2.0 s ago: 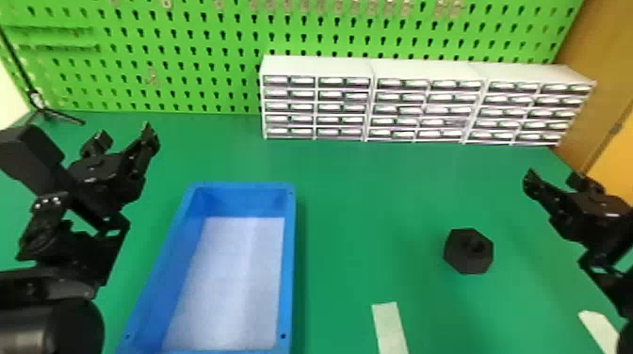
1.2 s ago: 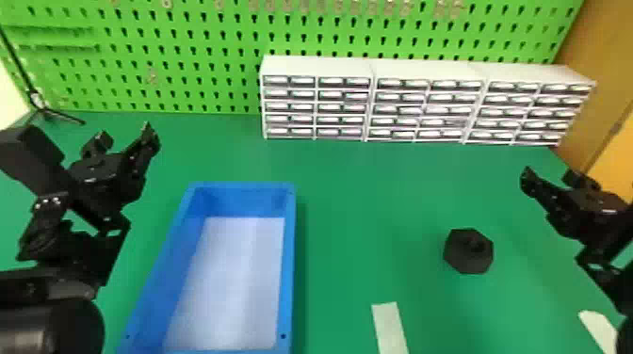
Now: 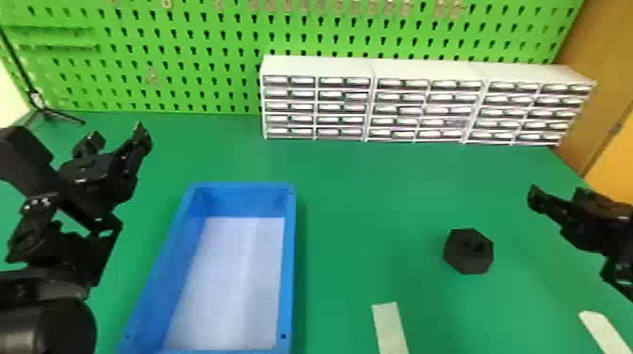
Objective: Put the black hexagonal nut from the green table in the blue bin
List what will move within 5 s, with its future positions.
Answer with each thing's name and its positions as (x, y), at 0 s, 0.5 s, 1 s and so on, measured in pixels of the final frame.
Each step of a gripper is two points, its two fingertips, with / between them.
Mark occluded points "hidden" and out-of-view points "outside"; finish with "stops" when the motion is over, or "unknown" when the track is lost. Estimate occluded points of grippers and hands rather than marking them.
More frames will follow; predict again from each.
robot's left gripper: (104, 131)/(143, 124) (101, 131)/(140, 124) (101, 131)/(141, 124) (103, 131)/(141, 124) (104, 131)/(143, 124) (105, 131)/(144, 125) (106, 132)/(145, 125) (110, 133)/(149, 126) (115, 134)/(153, 128) (120, 135)/(157, 129) (122, 136)/(159, 130)
robot's right gripper: (533, 189)/(573, 191) (535, 213)/(577, 217) (527, 224)/(569, 227) (530, 209)/(573, 211) (529, 208)/(573, 210) (530, 209)/(574, 211) (528, 207)/(571, 209) (518, 203)/(559, 202) (500, 205)/(538, 202) (491, 217)/(527, 214) (487, 232)/(522, 230)

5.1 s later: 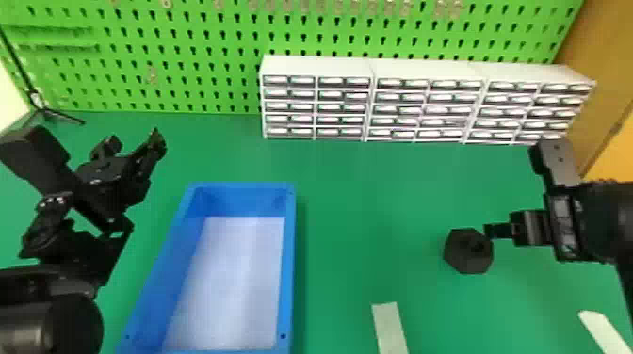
robot's right gripper: (487, 233)/(522, 232) (487, 239)/(522, 238) (490, 240)/(525, 240) (486, 237)/(519, 236) (480, 236)/(512, 235) (479, 237)/(511, 236) (474, 238)/(506, 236) (471, 243)/(501, 242) (470, 248)/(500, 246) (471, 249)/(501, 247) (475, 249)/(489, 248)

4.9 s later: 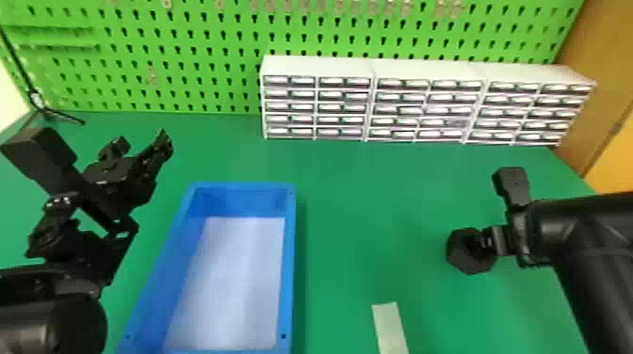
black hexagonal nut: (471, 251) (471, 250) (480, 212) (489, 174) (470, 138) (408, 104) (327, 113) (257, 153) (216, 189) (200, 213) (203, 226)
robot's right gripper: (475, 249)/(490, 248) (475, 250)/(489, 249) (475, 240)/(486, 238) (490, 194)/(501, 192) (509, 114)/(522, 112) (435, 81)/(447, 79) (334, 98)/(346, 94) (262, 141)/(273, 135) (219, 178)/(230, 170) (204, 203)/(214, 195) (205, 212)/(215, 203)

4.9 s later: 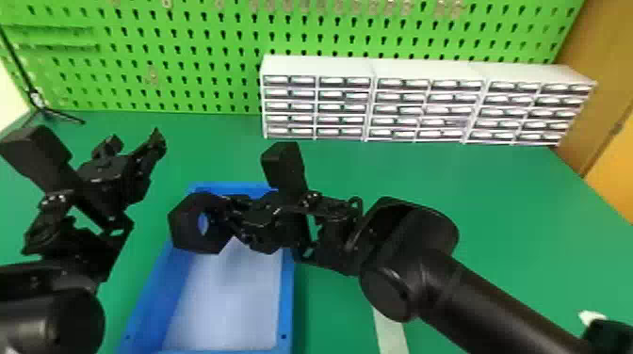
black hexagonal nut: (201, 222) (210, 242) (224, 227) (229, 220) stops
robot's left gripper: (122, 135)/(159, 130) (122, 136)/(159, 130) (122, 137)/(158, 131) (124, 141)/(160, 135) (126, 144)/(162, 138) (129, 148)/(165, 141) (125, 150)/(160, 144) (131, 142)/(168, 136) (152, 133)/(188, 129) (156, 133)/(189, 129) (146, 135)/(179, 129)
robot's right gripper: (205, 212)/(215, 203) (201, 219)/(227, 197) (205, 218)/(231, 196) (243, 196)/(269, 179) (287, 184)/(313, 172) (344, 172)/(371, 166) (414, 168)/(443, 169) (466, 167)/(495, 172) (462, 150)/(492, 154) stops

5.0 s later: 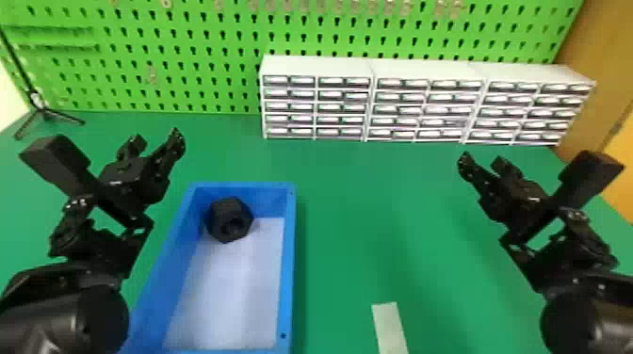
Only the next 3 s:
robot's right gripper: (463, 152)/(492, 157) (457, 153)/(486, 156) (452, 154)/(481, 158) stops

